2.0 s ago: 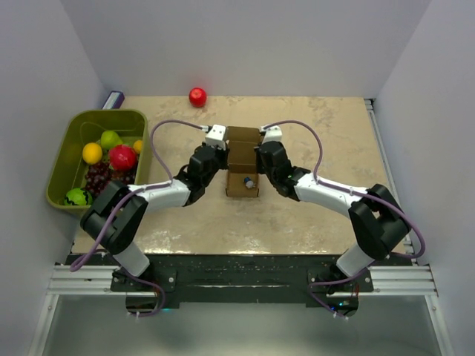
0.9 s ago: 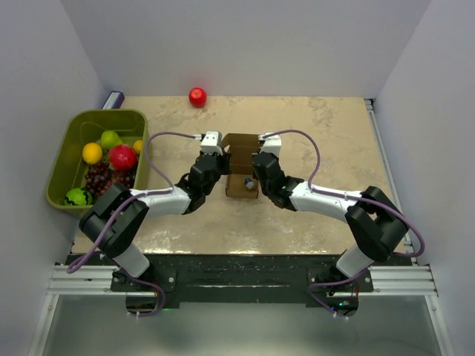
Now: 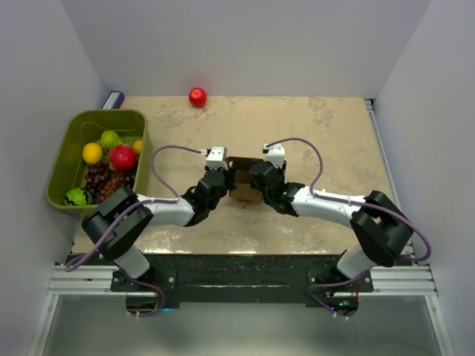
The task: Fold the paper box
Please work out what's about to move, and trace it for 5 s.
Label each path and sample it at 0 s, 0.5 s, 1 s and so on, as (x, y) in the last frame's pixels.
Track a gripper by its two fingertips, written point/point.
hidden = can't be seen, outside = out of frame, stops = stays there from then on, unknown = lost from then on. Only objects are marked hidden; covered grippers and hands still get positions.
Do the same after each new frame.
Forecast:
brown paper box: (246, 179) (246, 186) (246, 191) (245, 197) (243, 201) (241, 201) (240, 201) (241, 201) (241, 201) (239, 204) (238, 205)
robot's left gripper: (234, 169)/(234, 169) (232, 176)/(232, 176) (231, 187)/(231, 187) (224, 195)/(228, 196) (214, 196)/(228, 200) (208, 201)/(228, 209) (206, 212)/(226, 221) (207, 186)/(228, 194) (213, 180)/(231, 185) (210, 192)/(227, 197) (212, 190)/(229, 195)
robot's right gripper: (256, 174)/(271, 174) (253, 178)/(276, 174) (244, 170)/(265, 167) (239, 179)/(258, 178) (243, 185)/(259, 184) (244, 188)/(260, 187) (245, 190)/(261, 189) (246, 191)/(261, 190) (246, 192)/(261, 191) (247, 192)/(261, 191) (247, 192)/(266, 192)

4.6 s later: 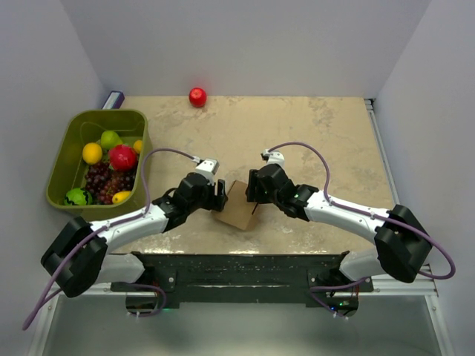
brown paper box: (238, 205) (238, 205) (238, 205) (238, 205) (239, 205) (243, 205) (244, 202) (244, 202) (243, 202) (237, 203) (225, 205)
robot's left gripper: (210, 193)/(226, 197) (213, 189)/(230, 194) (216, 191)/(231, 196) (212, 188)/(232, 193) (207, 184)/(228, 189) (205, 191)/(226, 193) (216, 193)/(233, 192) (222, 197)/(238, 195) (232, 199)/(242, 197) (224, 201)/(233, 195) (215, 211)/(220, 201)
robot's right gripper: (246, 192)/(262, 191) (249, 194)/(266, 194) (254, 205)/(266, 206) (252, 200)/(266, 202) (254, 205)/(259, 206) (259, 204)/(259, 204) (259, 204)/(259, 204) (259, 204)/(260, 204) (259, 199)/(265, 200) (231, 210)/(249, 193) (223, 236)/(236, 211)

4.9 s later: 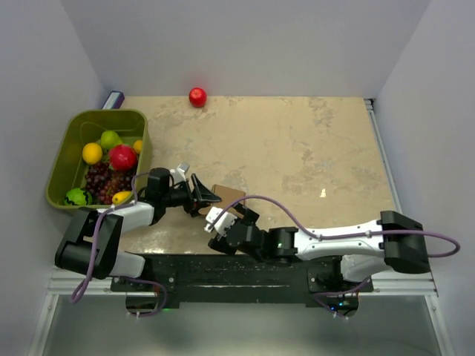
brown paper box: (225, 204) (223, 213) (222, 212) hidden (233, 194) (232, 185) (228, 185) (227, 184) (227, 182) stops
robot's left gripper: (214, 208)/(220, 199) (214, 219)/(218, 208) (213, 218)/(219, 204) (208, 206)/(216, 193) (196, 172)/(210, 167) (189, 174)/(205, 172) (189, 175)/(206, 174) (193, 165)/(211, 168) (202, 161)/(217, 166) (208, 164)/(218, 168) (213, 168)/(219, 171)
robot's right gripper: (222, 235)/(236, 210) (228, 231)/(237, 212) (228, 227)/(234, 212) (230, 217)/(237, 202) (239, 212)/(246, 199) (234, 197)/(243, 180) (236, 197)/(248, 177) (237, 196)/(248, 176) (238, 193)/(247, 177) (237, 190)/(252, 170) (244, 186)/(261, 175)

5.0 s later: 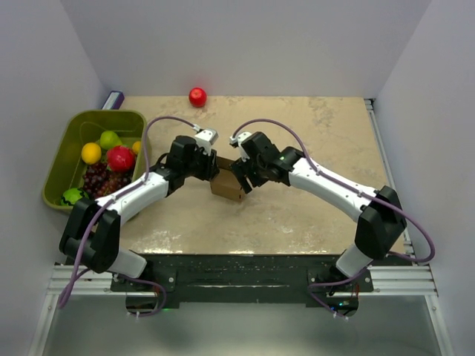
robot's right gripper: (243, 186)/(260, 174) (248, 179)/(258, 174) (248, 174)/(250, 173) (247, 174)/(247, 174) (245, 174)/(245, 174) (244, 177)/(244, 177) (243, 180)/(244, 180) stops

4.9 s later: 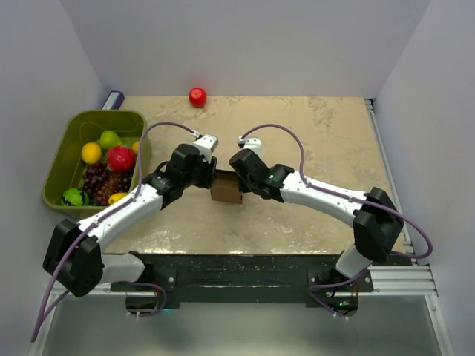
robot's left gripper: (207, 172)/(216, 176) (206, 174)/(218, 177) (200, 159)/(212, 159) (204, 168)/(215, 167) (205, 172)/(215, 171) (205, 172)/(215, 171) (205, 172)/(215, 172) (205, 173)/(215, 172) (205, 175)/(215, 175) (202, 174)/(216, 173) (201, 178)/(214, 178)
robot's right gripper: (243, 181)/(244, 181) (243, 183)/(244, 183) (244, 183)/(244, 183) (244, 183)/(244, 183) (242, 185)/(247, 184) (235, 190)/(257, 185) (242, 166)/(260, 166) (242, 172)/(254, 172) (244, 178)/(252, 178) (243, 177)/(252, 178) (244, 182)/(253, 183)

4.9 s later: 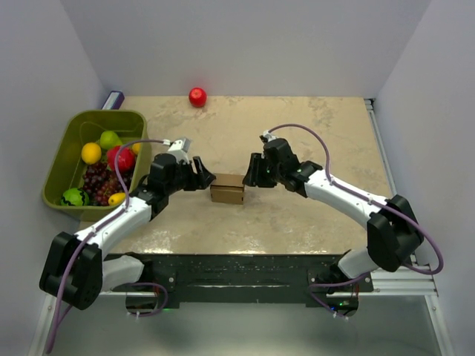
brown paper box: (228, 188) (228, 188) (228, 188) (227, 188) (227, 189) (227, 189) (227, 188) (228, 187) (229, 185) (230, 182) (239, 161)
robot's left gripper: (202, 177)/(215, 176) (203, 181)/(214, 180) (204, 184)/(214, 183) (204, 183)/(214, 182) (204, 184)/(213, 183) (204, 184)/(213, 183) (204, 184)/(213, 183) (204, 175)/(217, 174) (209, 181)/(219, 180) (213, 176)/(219, 176) (226, 154)/(232, 155)
robot's right gripper: (244, 181)/(252, 182) (244, 184)/(252, 184) (244, 185)/(253, 186) (244, 186)/(253, 187) (242, 185)/(251, 186) (242, 186)/(249, 186) (244, 185)/(249, 186) (240, 179)/(248, 179) (237, 182)/(245, 182) (239, 179)/(244, 179) (249, 159)/(254, 158)

